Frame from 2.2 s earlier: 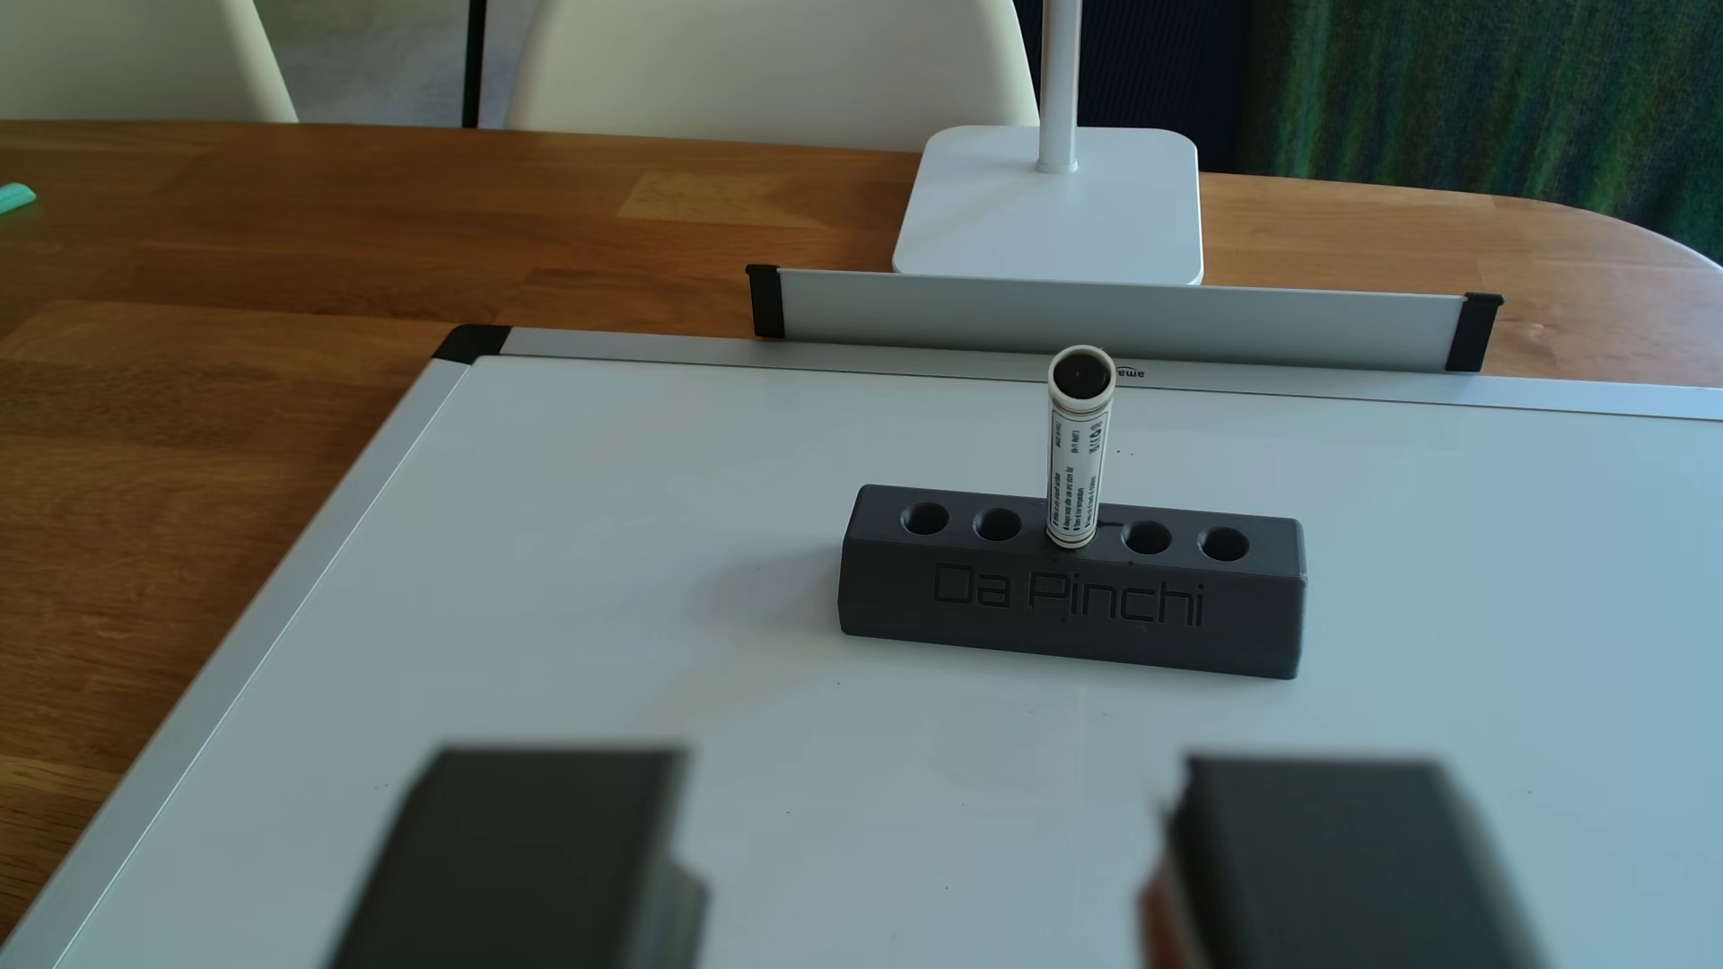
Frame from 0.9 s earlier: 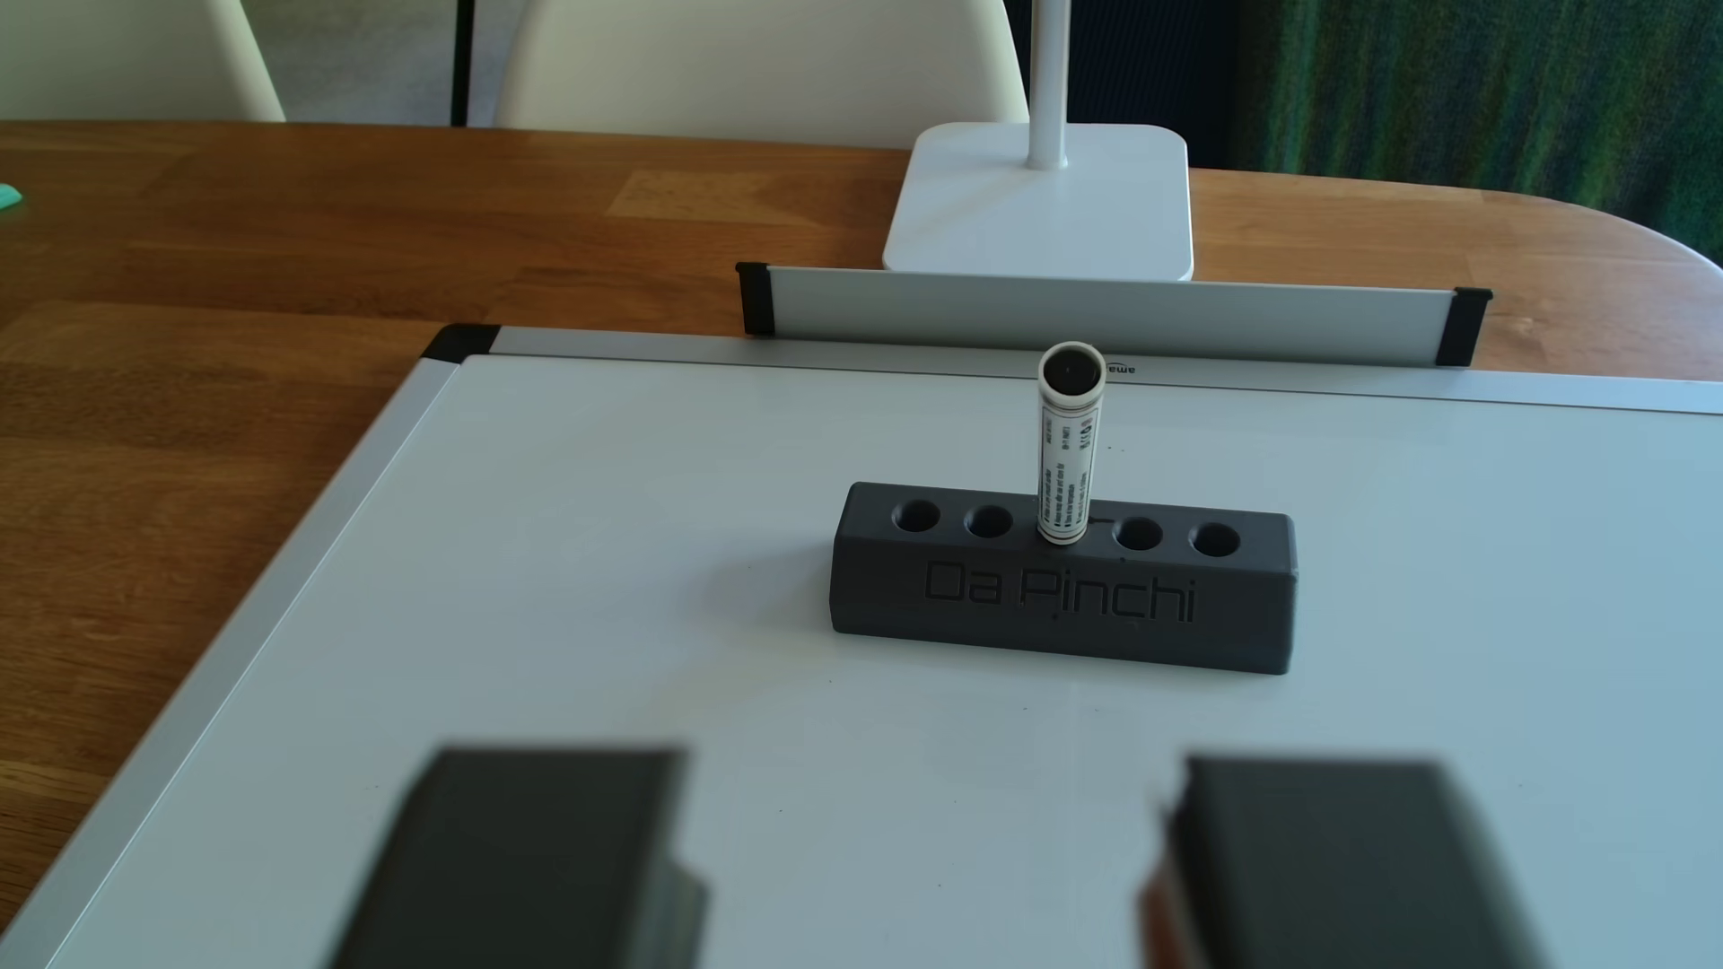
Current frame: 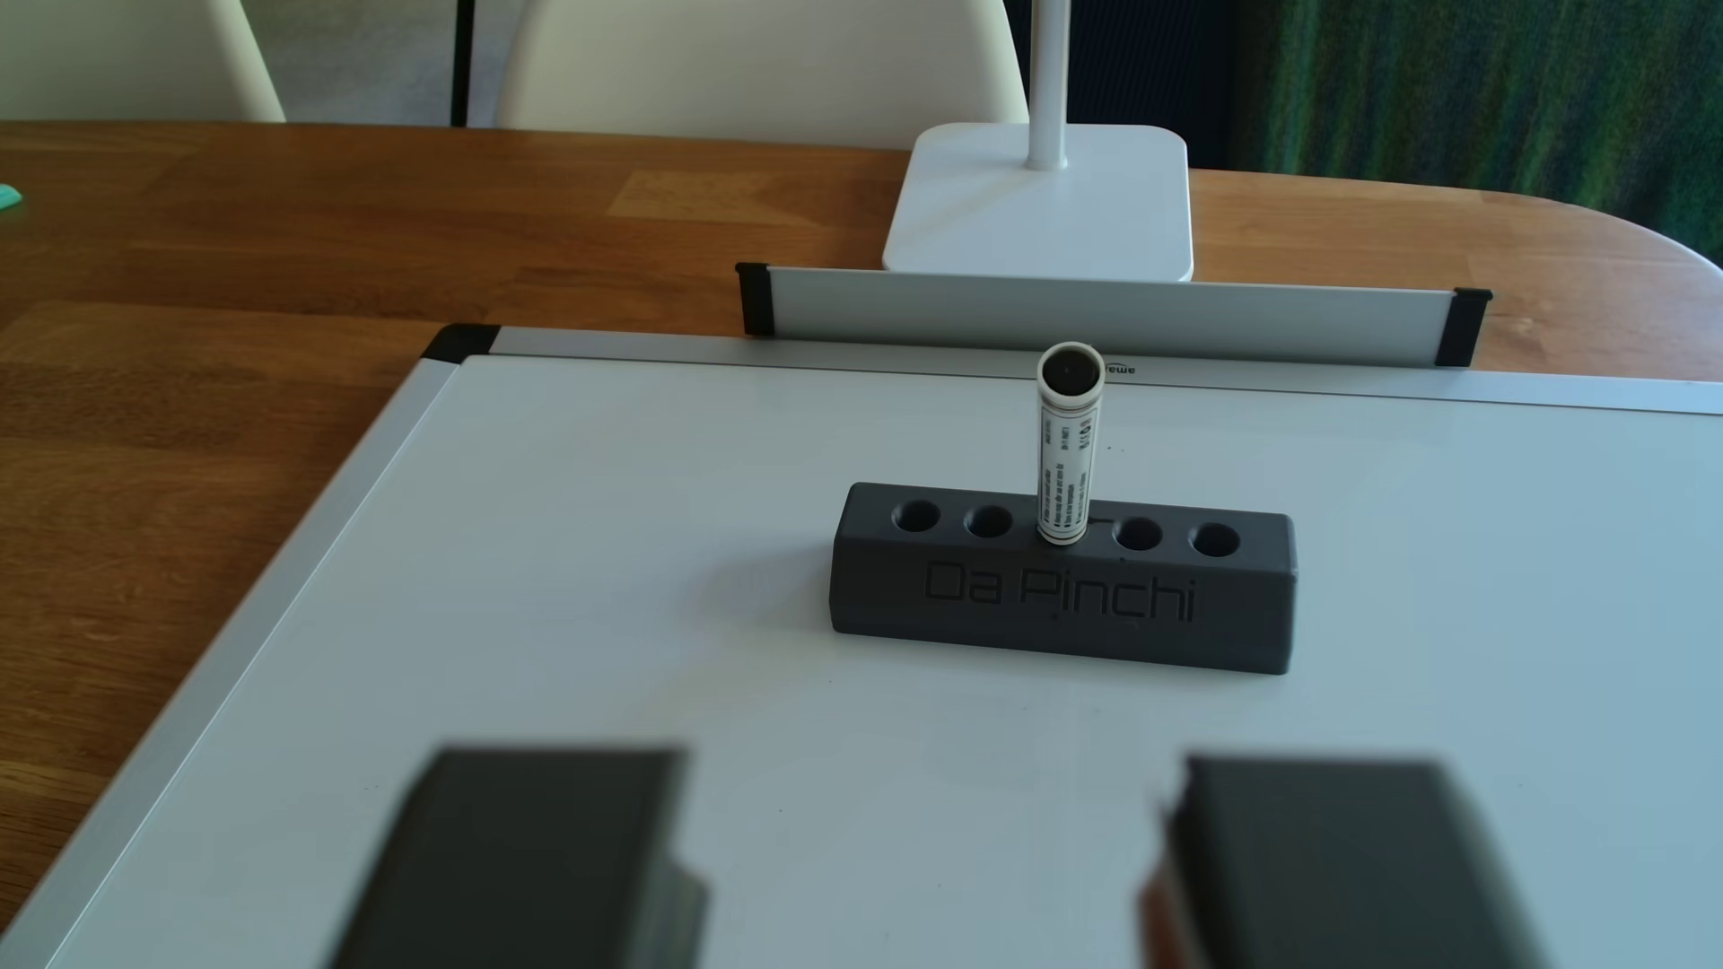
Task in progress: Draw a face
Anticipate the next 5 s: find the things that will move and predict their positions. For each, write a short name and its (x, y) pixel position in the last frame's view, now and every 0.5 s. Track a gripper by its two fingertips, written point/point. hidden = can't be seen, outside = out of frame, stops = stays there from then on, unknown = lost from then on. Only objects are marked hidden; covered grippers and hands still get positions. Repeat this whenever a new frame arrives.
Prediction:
whiteboard marker: (1066, 447) (1075, 589) (1096, 699) (1119, 731) (986, 841) (946, 759) (959, 684) (966, 660) (983, 608) (910, 609) (894, 608)

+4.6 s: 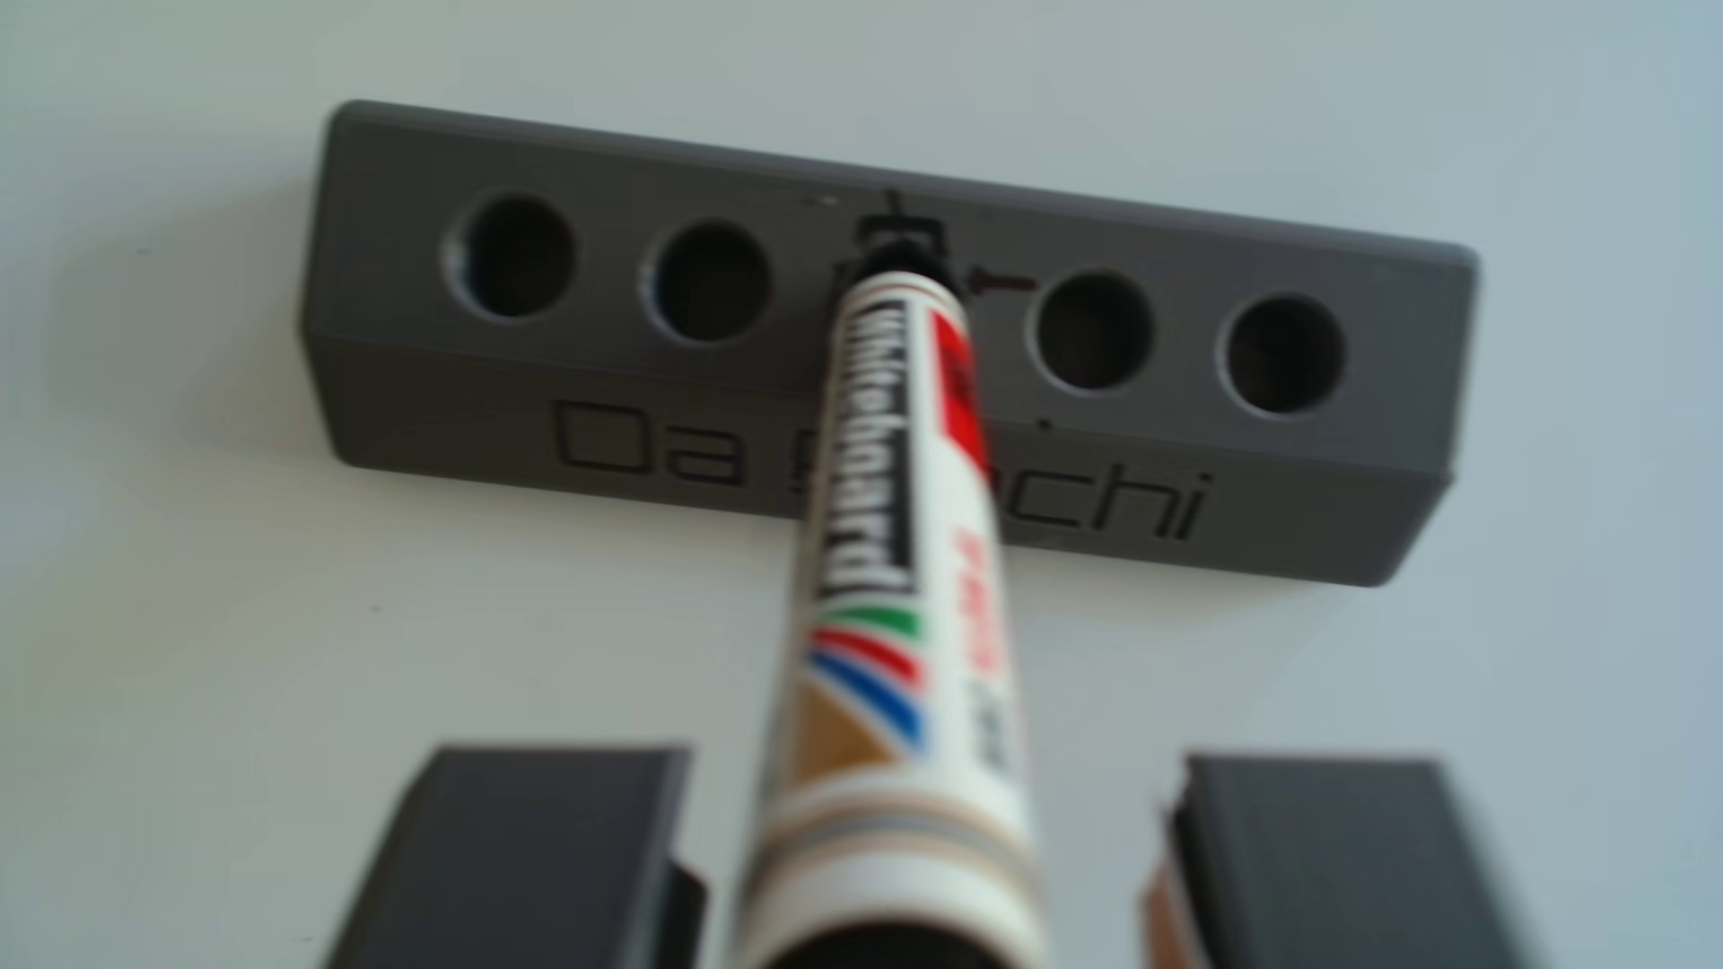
whiteboard marker: (894, 608) (894, 608) (943, 611) (983, 608) (984, 591) (976, 611) (968, 630) (961, 645) (961, 641) (946, 628) (934, 619)
black two-finger gripper: (673, 764)/(1190, 772) (684, 764)/(1176, 770) (693, 764)/(1167, 770) (700, 764)/(1160, 770) (700, 764)/(1160, 770) (700, 764)/(1160, 770) (700, 764)/(1160, 770) (700, 764)/(1160, 770) (700, 764)/(1160, 770) (745, 764)/(1117, 768) (781, 764)/(1080, 767)

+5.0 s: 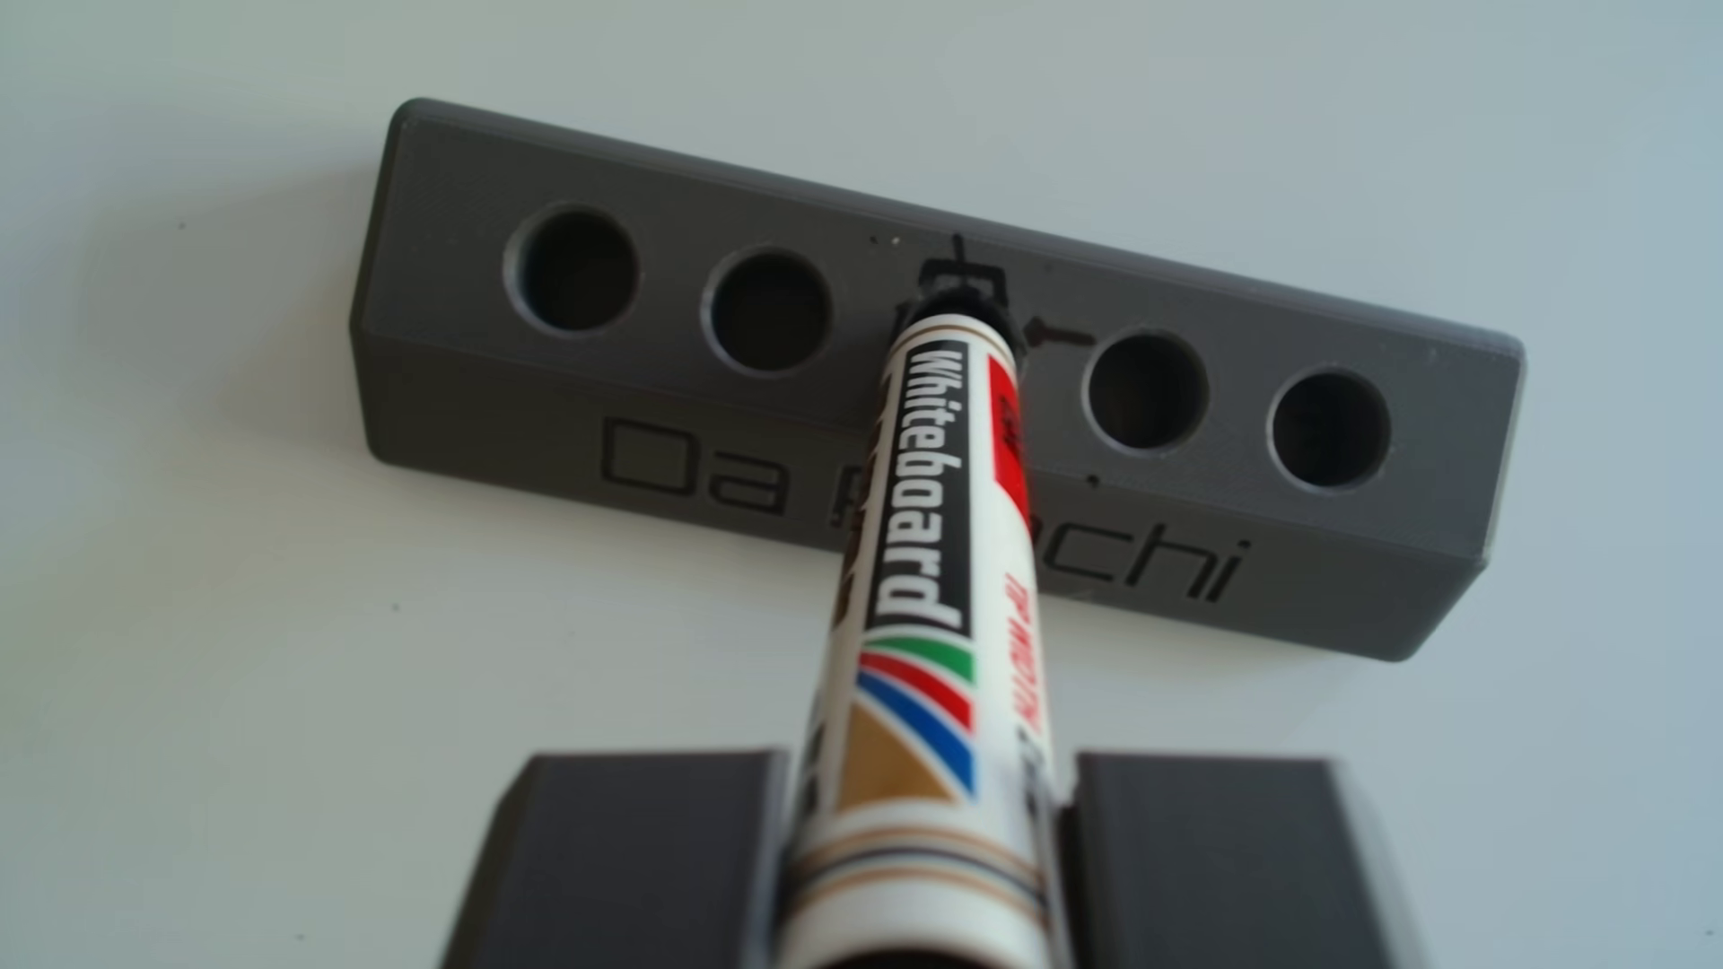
whiteboard marker: (934, 619) (936, 606) (937, 592) (937, 592) (934, 575) (930, 558) stops

